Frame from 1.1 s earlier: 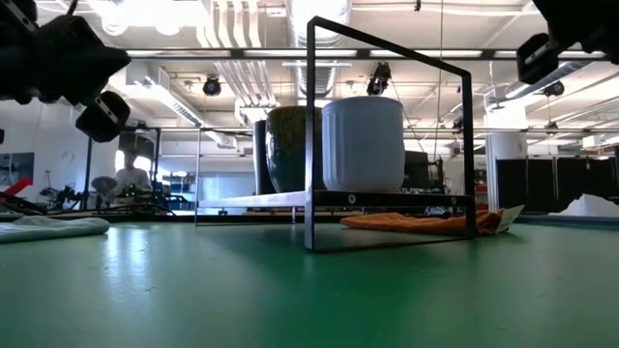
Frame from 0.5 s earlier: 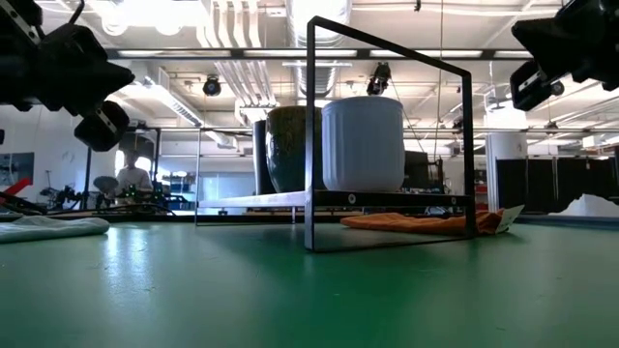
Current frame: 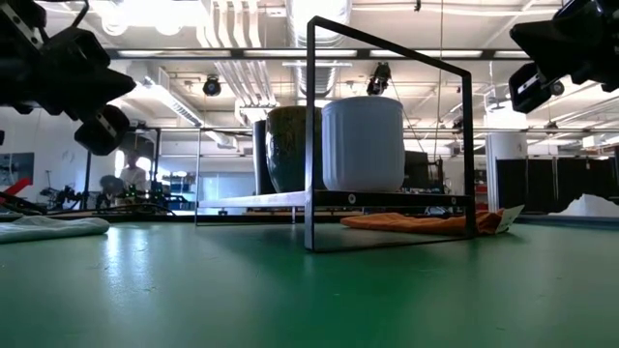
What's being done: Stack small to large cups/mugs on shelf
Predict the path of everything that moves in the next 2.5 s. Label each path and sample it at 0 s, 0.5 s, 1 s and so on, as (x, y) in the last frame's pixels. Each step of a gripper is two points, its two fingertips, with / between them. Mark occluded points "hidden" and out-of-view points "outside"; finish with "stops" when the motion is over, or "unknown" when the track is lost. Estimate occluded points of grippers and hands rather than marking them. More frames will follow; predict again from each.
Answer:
robot's left gripper: (131, 94)/(131, 93) (132, 103)/(132, 102) stops

